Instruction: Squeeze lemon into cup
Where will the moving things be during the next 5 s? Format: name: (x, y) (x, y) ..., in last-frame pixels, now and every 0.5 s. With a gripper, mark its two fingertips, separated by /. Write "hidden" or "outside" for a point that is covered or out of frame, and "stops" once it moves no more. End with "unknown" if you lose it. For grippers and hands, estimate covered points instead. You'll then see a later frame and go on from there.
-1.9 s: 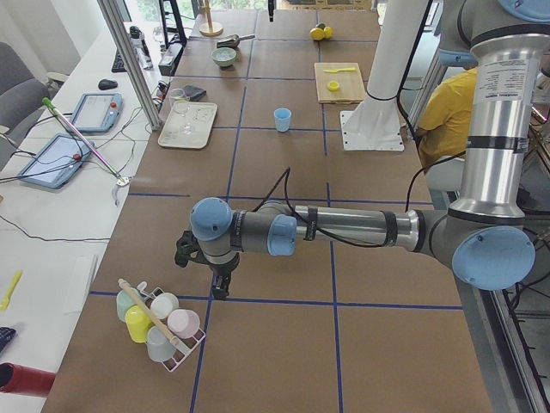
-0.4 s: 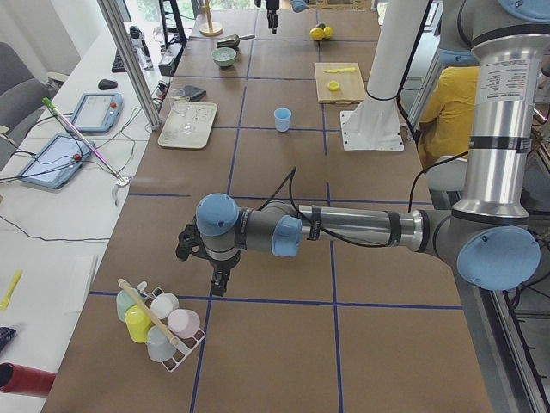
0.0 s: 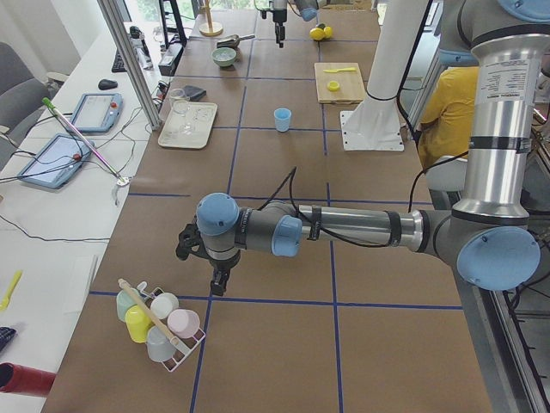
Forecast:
robot's right gripper: (282, 50)/(279, 45) (300, 69)/(300, 63) (324, 81)/(323, 73) (331, 86)/(331, 77) (332, 89)/(332, 80) (332, 91)/(332, 81) (332, 91)/(332, 83) (332, 91)/(331, 85) (331, 90)/(331, 84) (331, 88)/(331, 84) (328, 86)/(328, 82)

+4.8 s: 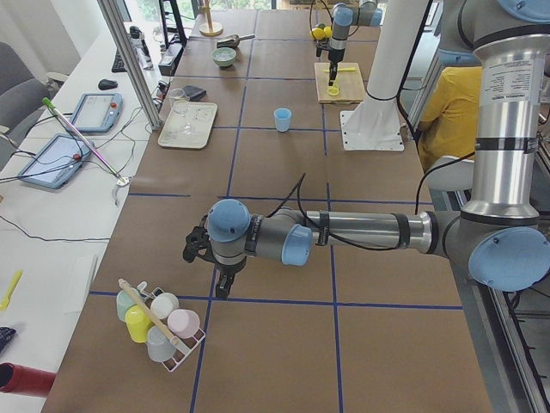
yellow lemon slice: (332, 83) (317, 88) (303, 93) (294, 98) (290, 104) (285, 108) (285, 108) hidden hidden hidden hidden
robot's left gripper: (226, 292)/(237, 262) (226, 292)/(236, 262) (226, 292)/(236, 262) (225, 292)/(236, 262) (225, 291)/(236, 262) (225, 291)/(236, 261) (225, 290)/(236, 260) (225, 290)/(236, 260) (225, 290)/(236, 260) (222, 278)/(234, 251) (239, 250)/(245, 224)
robot's right gripper: (330, 87)/(330, 83) (322, 87)/(322, 84) (302, 97)/(303, 93) (284, 109)/(287, 105) (282, 114)/(285, 109) (281, 114)/(284, 110) (281, 114)/(285, 109) (281, 115)/(285, 109) (280, 115)/(285, 108) (275, 99)/(280, 93) (273, 69)/(276, 61)

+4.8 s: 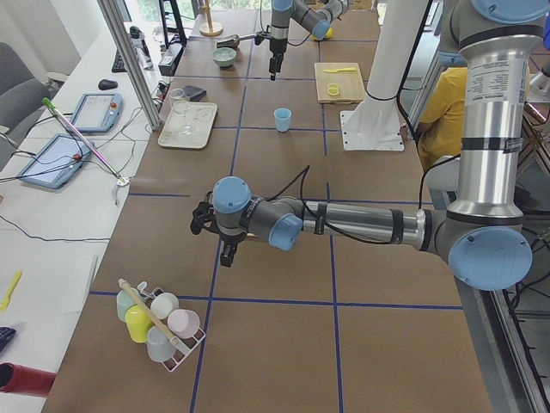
metal muddler with black tip: (263, 234) (263, 234) (263, 234) (263, 234) (263, 234) (262, 227) (259, 207) (261, 173) (263, 125) (253, 89) (258, 88)
robot's left gripper: (231, 259)/(239, 233) (247, 242)/(251, 218) (245, 241)/(249, 220) (242, 244)/(247, 224) (243, 243)/(248, 225) (246, 239)/(247, 233) (243, 219)/(245, 213) (243, 167)/(246, 162) (245, 114)/(249, 109) (240, 80)/(244, 76) (254, 81)/(258, 76)
robot's right gripper: (273, 80)/(278, 72) (273, 61)/(274, 52) (272, 60)/(273, 51) (273, 60)/(274, 52) (273, 60)/(274, 52) (273, 60)/(274, 52) (273, 60)/(274, 52) (272, 59)/(273, 51) stops

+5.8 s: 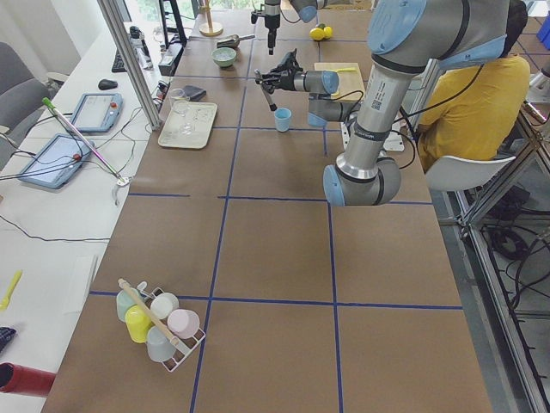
metal muddler with black tip: (266, 90) (269, 92) (274, 96) (279, 100) (279, 100) (279, 99) (274, 90) (260, 98) (250, 116) (251, 149) (252, 182)
robot's left gripper: (256, 82)/(259, 78) (261, 84)/(264, 79) (270, 87)/(273, 83) (271, 91)/(274, 88) (271, 93)/(274, 90) (271, 90)/(274, 86) (266, 75)/(270, 71) (251, 69)/(255, 67) (239, 105)/(243, 102) (227, 143)/(231, 139) (228, 183)/(232, 178)

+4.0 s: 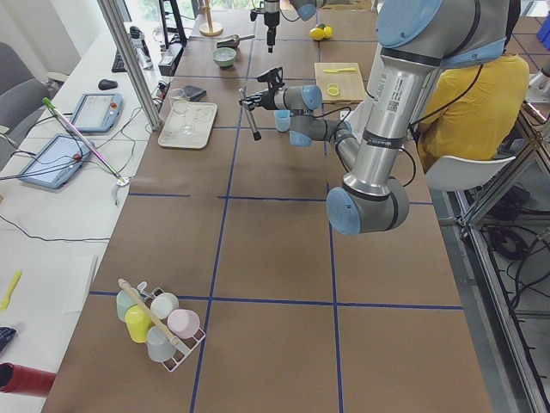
metal muddler with black tip: (250, 114) (251, 148) (252, 181) (253, 214) (255, 221) (256, 227) (258, 234) (260, 234) stops
robot's left gripper: (239, 103)/(244, 100) (227, 141)/(232, 137) (228, 181)/(231, 176) (235, 218)/(237, 212) (237, 236)/(238, 230) (238, 240)/(239, 234) (241, 240)/(242, 234) (241, 239)/(242, 233) (245, 238)/(247, 233) (246, 239)/(247, 232) (244, 235)/(248, 218)

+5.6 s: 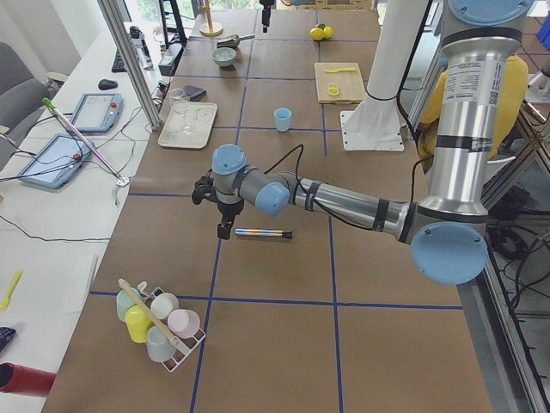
robot's left gripper: (227, 238)/(236, 216) (233, 276)/(244, 248) (224, 302)/(237, 272) (234, 294)/(239, 262) (245, 299)/(250, 268) (262, 302)/(265, 270) (258, 300)/(264, 269) (247, 298)/(256, 268) stops
robot's right gripper: (266, 34)/(268, 28) (268, 16)/(268, 9) (272, 11)/(271, 4) (272, 12)/(272, 5) (273, 14)/(273, 7) (274, 15)/(273, 8) (273, 15)/(273, 8) (273, 15)/(272, 8) (273, 15)/(272, 8) (278, 14)/(277, 7) (281, 12)/(280, 5)

